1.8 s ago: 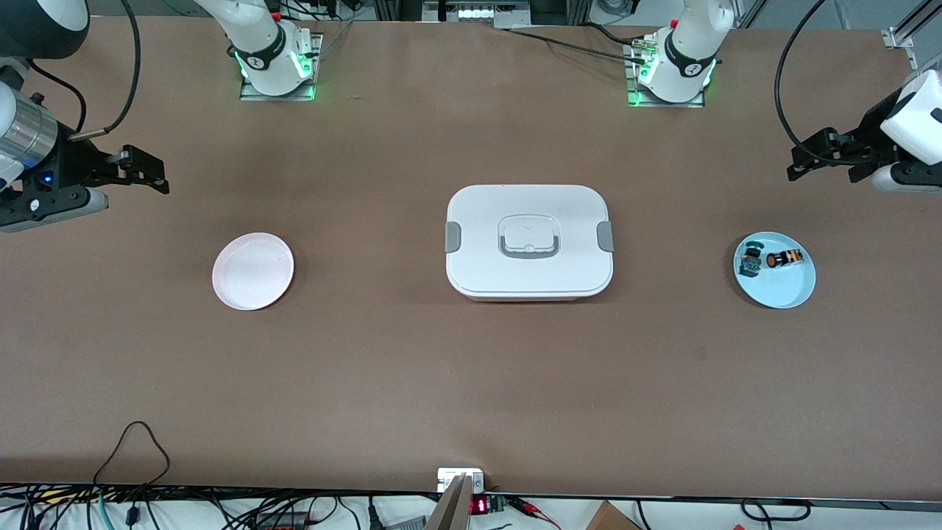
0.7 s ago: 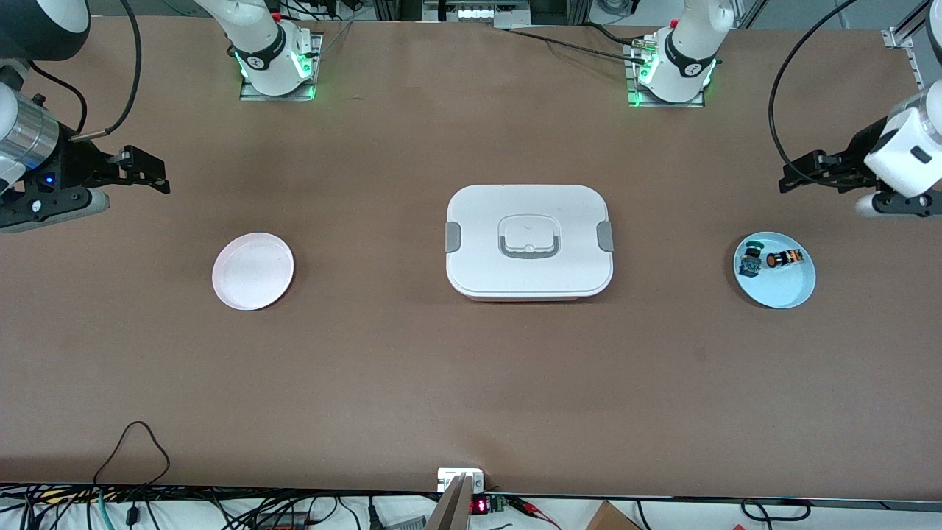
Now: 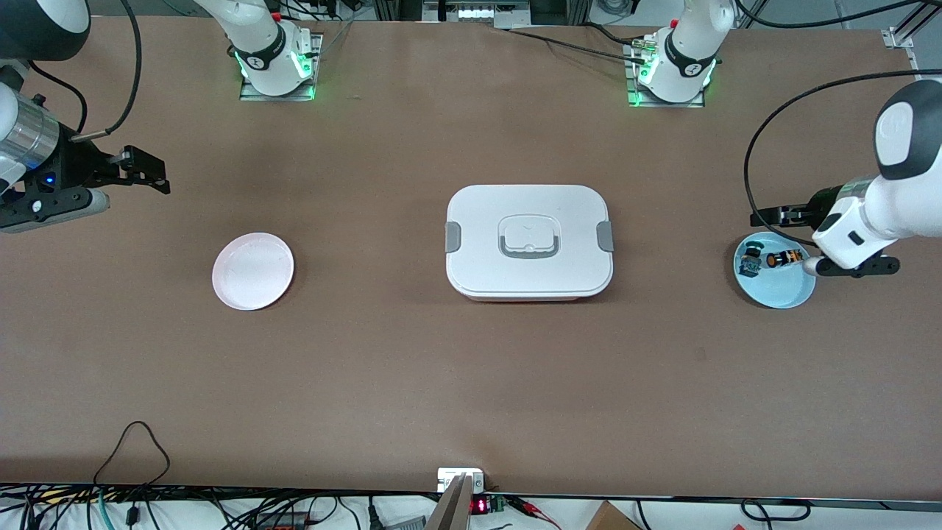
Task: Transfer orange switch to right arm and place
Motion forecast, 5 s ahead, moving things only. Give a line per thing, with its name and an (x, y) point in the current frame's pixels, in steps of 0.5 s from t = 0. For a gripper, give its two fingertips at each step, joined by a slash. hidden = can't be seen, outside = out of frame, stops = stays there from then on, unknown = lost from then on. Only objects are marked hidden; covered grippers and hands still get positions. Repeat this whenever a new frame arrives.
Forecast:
robot's left gripper: (753, 220)/(799, 219) (736, 227)/(781, 227) (748, 230)/(793, 228) (763, 244)/(804, 242) (767, 261)/(808, 261) (779, 264)/(818, 264) (779, 267)/(816, 266) (771, 267)/(807, 266) (771, 265)/(807, 264) stops
robot's right gripper: (110, 202)/(164, 189) (110, 202)/(164, 189) (108, 202)/(162, 189) (103, 202)/(157, 190) (103, 202)/(158, 190) (103, 202)/(158, 190) (103, 202)/(158, 190) (103, 202)/(158, 190) (103, 204)/(158, 192) (78, 198)/(135, 189) (76, 200)/(133, 191)

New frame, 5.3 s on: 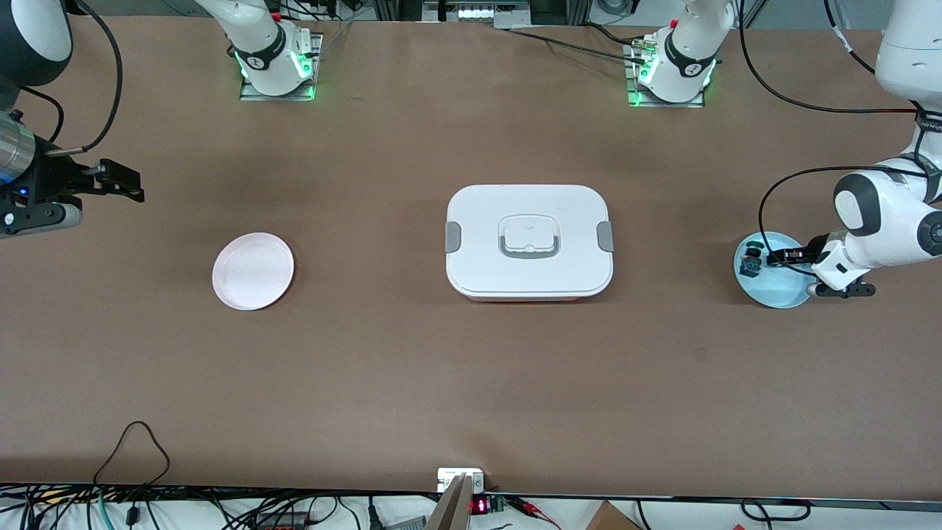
orange and black switch: (784, 258) (784, 258) (791, 255) (798, 249) (801, 246) (804, 246) (788, 255) (743, 242) (698, 229) (648, 209) (588, 207)
robot's left gripper: (770, 261)/(796, 261) (767, 262)/(794, 263) (777, 261)/(806, 262) (784, 253)/(813, 255) (788, 249)/(819, 254) (787, 245)/(817, 258) (769, 248)/(793, 273) (740, 235)/(758, 273) (683, 211)/(689, 254) (642, 184)/(638, 228) (577, 184)/(568, 224)
robot's right gripper: (83, 206)/(139, 197) (89, 214)/(145, 205) (88, 213)/(144, 204) (83, 211)/(139, 202) (80, 215)/(137, 206) (82, 217)/(139, 208) (88, 222)/(144, 212) (89, 224)/(144, 215) (91, 227)/(146, 218) (92, 233)/(146, 224) (93, 239)/(146, 230)

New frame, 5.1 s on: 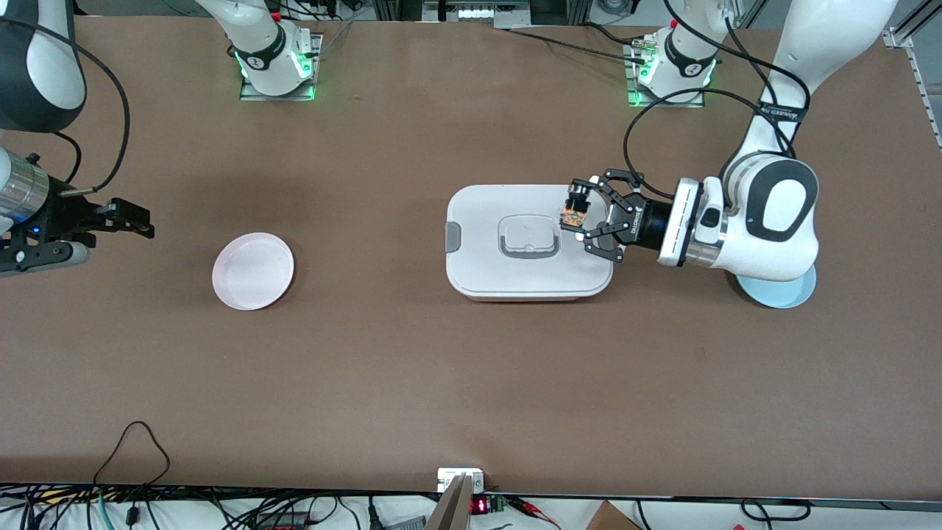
orange and black switch: (575, 206) (560, 201) (557, 206) (553, 208) (553, 209) (553, 210) (553, 211) (553, 211) (542, 207) (530, 204) (517, 200)
robot's left gripper: (571, 184)/(561, 224) (555, 177)/(544, 217) (552, 182)/(543, 222) (548, 187)/(540, 226) (548, 188)/(539, 227) (548, 189)/(539, 228) (547, 190)/(539, 229) (547, 191)/(539, 229) (547, 190)/(538, 229) (536, 189)/(527, 227) (516, 181)/(506, 219)
robot's right gripper: (96, 241)/(149, 232) (97, 240)/(149, 233) (97, 238)/(148, 230) (88, 225)/(140, 217) (84, 226)/(140, 216) (81, 214)/(138, 203) (79, 217)/(134, 208) (83, 222)/(135, 214) stops

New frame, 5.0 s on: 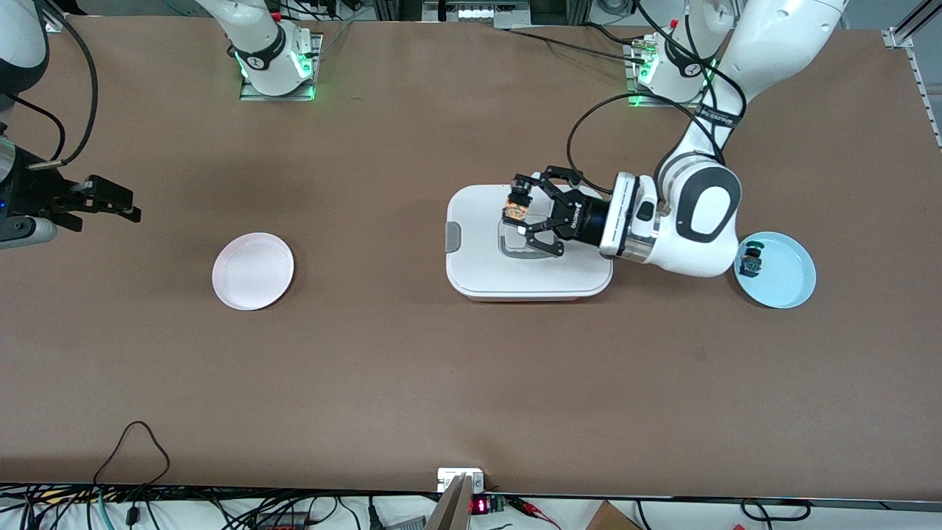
orange and black switch: (517, 200) (498, 196) (494, 199) (492, 208) (490, 207) (489, 206) (488, 207) (487, 207) (484, 208) (473, 213) (462, 218)
robot's left gripper: (514, 180)/(504, 218) (494, 174)/(484, 212) (490, 179)/(481, 217) (485, 188)/(479, 227) (483, 187)/(476, 226) (482, 187)/(476, 225) (481, 187)/(474, 226) (480, 187)/(474, 226) (480, 188)/(473, 226) (479, 188)/(473, 227) (481, 184)/(473, 236)
robot's right gripper: (83, 225)/(136, 217) (93, 228)/(147, 218) (96, 235)/(149, 226) (204, 240)/(229, 225) (335, 279)/(336, 267) (434, 255)/(444, 248) (457, 234)/(468, 233) (475, 221)/(488, 218) (480, 228)/(486, 227) (480, 229)/(485, 228) (470, 236)/(474, 234)

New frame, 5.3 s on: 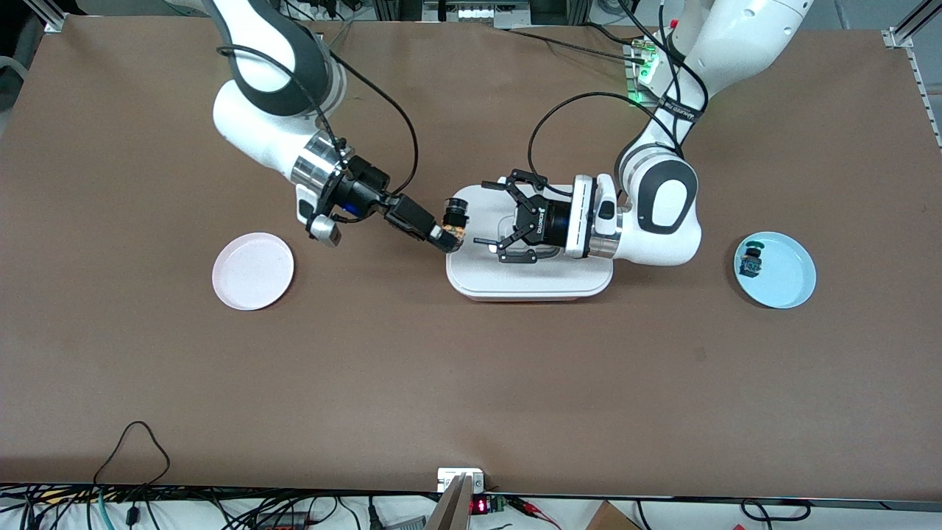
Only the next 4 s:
orange and black switch: (455, 221) (345, 238) (273, 250) (262, 252) (254, 254) (257, 257) stops
robot's left gripper: (481, 187)/(473, 238) (481, 187)/(474, 239) (502, 204)/(498, 256) (538, 226)/(538, 278) (578, 221)/(574, 270) (616, 207)/(607, 254) (650, 202)/(646, 246) (683, 205)/(691, 242) (739, 217)/(767, 245)
robot's right gripper: (449, 245)/(452, 243) (369, 268)/(375, 264) (233, 256)/(244, 252) (225, 255)/(238, 252) (252, 270)/(264, 268) (252, 277)/(268, 276) (210, 270)/(248, 267) (113, 205)/(164, 203) (70, 193)/(127, 192)

